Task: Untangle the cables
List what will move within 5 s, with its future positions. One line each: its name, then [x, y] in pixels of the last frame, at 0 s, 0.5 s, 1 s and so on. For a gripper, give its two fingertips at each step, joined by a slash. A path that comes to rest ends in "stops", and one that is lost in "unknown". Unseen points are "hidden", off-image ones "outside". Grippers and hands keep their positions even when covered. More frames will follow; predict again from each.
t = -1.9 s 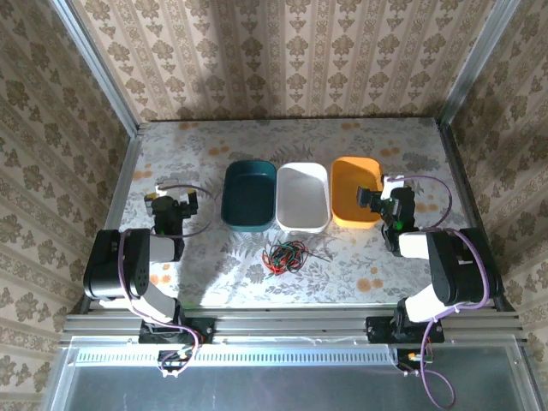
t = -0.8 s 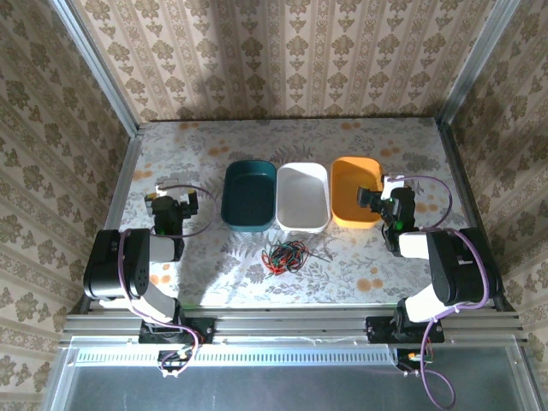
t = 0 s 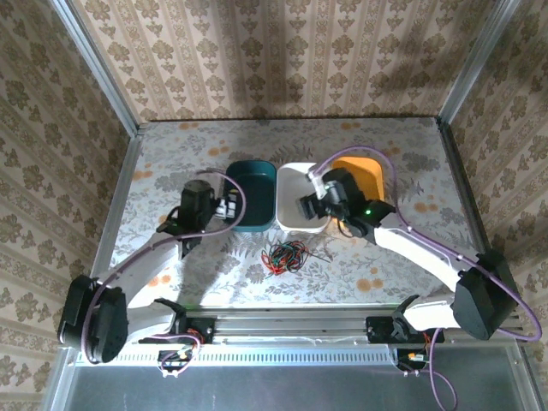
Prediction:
teal plastic bin: [249, 195] [249, 195] [249, 193] [239, 201] [234, 210] [237, 209] [241, 201] [246, 193] [245, 189] stops
red, green and black cable bundle: [285, 257] [285, 257] [284, 259] [294, 245] [292, 240] [290, 240] [290, 240] [290, 240] [291, 240] [292, 240] [295, 237]
black cable: [300, 253] [300, 253] [301, 254] [305, 241] [305, 239] [304, 238] [304, 238] [304, 238] [305, 237] [307, 237] [312, 232]
black cable: [289, 254] [289, 254] [289, 257] [296, 241] [292, 237] [290, 235] [290, 235] [290, 235] [290, 235] [292, 236] [295, 234]
black cable: [287, 255] [287, 255] [288, 258] [295, 242] [291, 238] [289, 237] [289, 237] [289, 237] [289, 237] [291, 237] [294, 235]
robot's left gripper: [201, 186]/[232, 191] [255, 220]/[277, 240] [251, 222]/[275, 239] [269, 222]/[289, 244] [251, 203]/[277, 222] [183, 238]/[210, 222] [203, 217]/[210, 213] [218, 173]/[226, 173] [245, 155]/[270, 172] [280, 207]/[298, 225] [283, 221]/[297, 236]
robot's right gripper: [303, 198]/[325, 186] [292, 256]/[304, 240] [297, 256]/[298, 255] [297, 226]/[298, 226] [300, 233]/[301, 233] [302, 229]/[303, 228] [302, 229]/[303, 228] [300, 226]/[301, 225] [301, 219]/[302, 219] [315, 234]/[316, 234] [313, 232]/[314, 232]

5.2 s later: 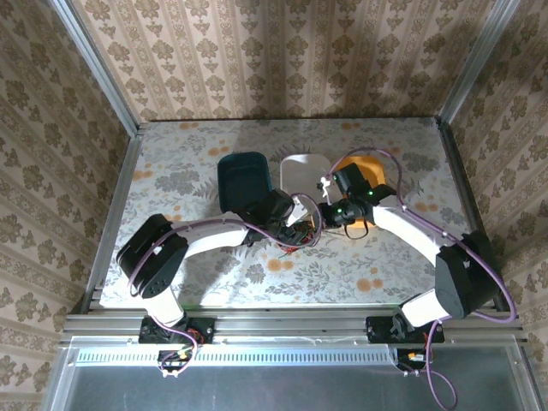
white plastic bin: [307, 188] [307, 186] [307, 185] [307, 183] [306, 177] stops
red, green and black cable bundle: [295, 235] [300, 235] [297, 234] [293, 231] [288, 221] [283, 215] [284, 214] [285, 215] [286, 217] stops
black cable: [315, 229] [319, 210] [332, 195] [344, 181] [353, 173] [358, 173] [372, 179] [376, 185] [370, 184] [366, 173] [369, 158]
black cable: [296, 233] [299, 231] [297, 230] [294, 227] [288, 218] [285, 213] [287, 212] [289, 212] [290, 213] stops
black cable: [295, 234] [299, 232] [296, 231] [293, 228] [288, 219] [284, 214] [285, 212] [287, 213] [289, 215] stops
robot's left gripper: [286, 221]/[298, 233] [280, 223]/[294, 236] [280, 228]/[287, 235] [282, 228]/[283, 229] [270, 219]/[271, 220] [267, 214]/[268, 215] [264, 214]/[265, 214] [263, 214]/[264, 214] [266, 208]/[275, 214] [299, 179]/[314, 196] [333, 186]/[344, 203]
robot's right gripper: [314, 222]/[315, 222] [330, 192]/[330, 192] [344, 170]/[345, 170] [379, 148]/[380, 148] [408, 142]/[408, 142] [415, 145]/[415, 145] [449, 160]/[449, 160] [467, 174]/[467, 174] [415, 164]/[415, 164] [414, 142]/[414, 142] [409, 133]/[409, 133]

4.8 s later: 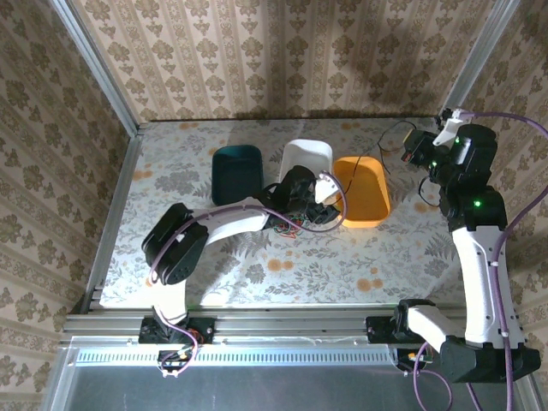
red, green and black cable bundle: [287, 220] [287, 220] [283, 220] [280, 220] [280, 220] stops
black cable: [367, 161] [371, 155] [417, 159] [390, 166] [371, 186] [363, 199] stops
black cable: [291, 216] [291, 216] [286, 216] [284, 215] [283, 214] stops
black cable: [289, 218] [289, 218] [285, 218] [282, 218] [281, 217] stops
robot's left gripper: [325, 189]/[337, 207] [337, 191]/[342, 198] [312, 193]/[313, 193] [307, 179]/[308, 179] [299, 176]/[300, 176] [297, 175]/[298, 176] [296, 175]/[297, 175] [297, 174]/[298, 175] [289, 166]/[290, 167] stops
robot's right gripper: [411, 132]/[412, 132] [409, 128]/[409, 129] [441, 133]/[441, 133] [412, 147]/[412, 147] [377, 167]/[378, 167] [367, 186]/[376, 192] [375, 193]/[388, 200] [358, 195]/[369, 199] [297, 197]/[306, 198] [283, 204]/[291, 204] [288, 211]/[296, 211]

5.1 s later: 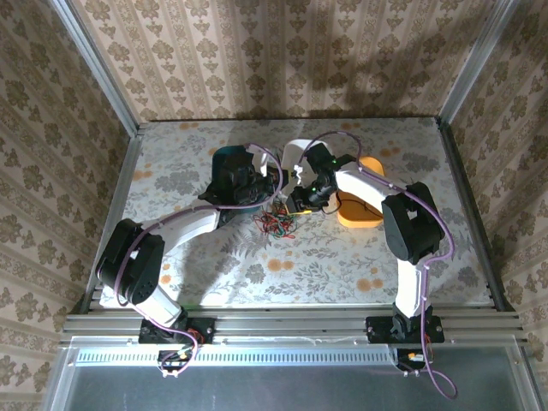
red, green and black cable bundle: [276, 220] [276, 220] [280, 224] [286, 227] [291, 228] stops
black cable: [280, 212] [281, 212] [289, 208] [304, 199] [321, 188] [338, 177] [351, 169] [365, 161] [373, 159] [360, 186] [356, 199]
black cable: [278, 215] [278, 215] [284, 217] [293, 217] [303, 214] [313, 211] [316, 205] [318, 200] [320, 196] stops
robot's left gripper: [289, 172]/[290, 172] [292, 176]/[292, 176] [283, 184]/[292, 188] [278, 198]/[291, 205] [291, 211]/[301, 221] [292, 215]/[302, 225] [291, 216]/[302, 226] [290, 218]/[301, 229] [288, 211]/[300, 223] stops
robot's right gripper: [290, 212]/[298, 212] [290, 214]/[297, 214] [296, 212]/[296, 212] [311, 209]/[311, 209] [332, 189]/[333, 189] [370, 163]/[370, 163] [411, 136]/[411, 136] [432, 102]/[432, 102] [401, 143]/[402, 144] [381, 179]/[381, 179] [370, 200]/[378, 204]

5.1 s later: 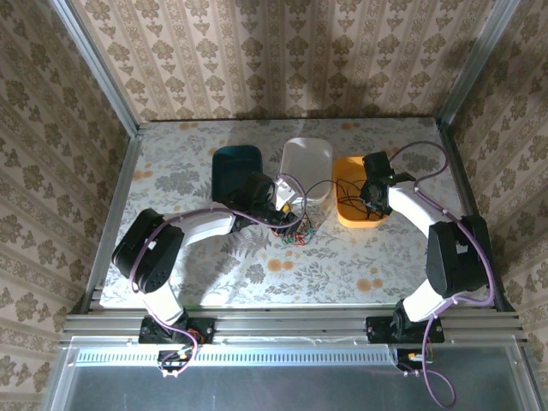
red, green and black cable bundle: [293, 228] [293, 228] [293, 228] [293, 228] [293, 228] [293, 228] [291, 222] [302, 220] [319, 218] [330, 220] [337, 224]
black cable: [320, 196] [320, 197] [320, 197] [320, 197] [320, 197] [320, 198] [316, 180] [343, 168] [376, 161] [382, 160] [381, 160]
robot's left gripper: [288, 209]/[300, 221] [288, 207]/[300, 219] [286, 211]/[297, 222] [286, 211]/[297, 222] [287, 211]/[298, 223] [287, 213]/[298, 224] [289, 213]/[300, 224] [290, 214]/[302, 226] [290, 217]/[299, 226] [292, 219]/[303, 232] [337, 193]/[346, 211]
robot's right gripper: [369, 198]/[378, 204] [342, 180]/[354, 183] [302, 190]/[312, 191] [304, 190]/[314, 191] [306, 190]/[316, 192] [307, 190]/[309, 190] [311, 166]/[311, 166] [365, 127]/[366, 127] [417, 112]/[418, 113] [419, 106]/[420, 106] [409, 116]/[409, 116]

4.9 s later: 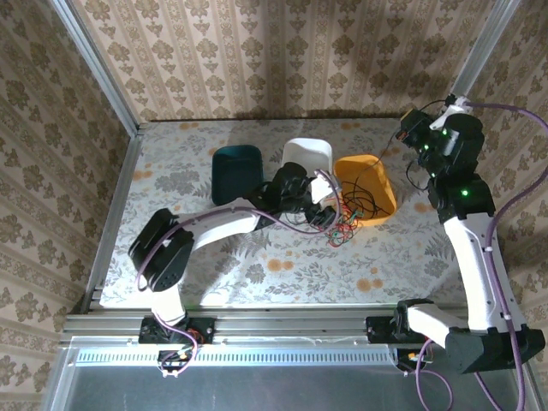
red, green and black cable bundle: [337, 223] [340, 227] [339, 228] [325, 230] [309, 232] [311, 233] [311, 232] stops
black cable: [381, 160] [383, 158] [389, 153] [382, 154] [369, 159] [371, 162] [370, 163] [395, 159] [420, 152] [390, 157] [368, 177]
robot's left gripper: [331, 192]/[341, 211] [344, 205]/[350, 215] [341, 212]/[341, 212] [306, 214]/[307, 214] [288, 218]/[289, 219] [279, 222]/[286, 228] [289, 219]/[294, 224] [287, 219]/[288, 220] [278, 228]/[279, 228] stops
robot's right gripper: [411, 112]/[411, 113] [413, 107]/[413, 107] [420, 105]/[420, 105] [423, 96]/[423, 96] [419, 108]/[420, 108] [414, 116]/[414, 116] [406, 117]/[406, 117] [436, 114]/[437, 115] [470, 115]/[471, 116] [437, 99]/[438, 99] [391, 133]/[392, 133]

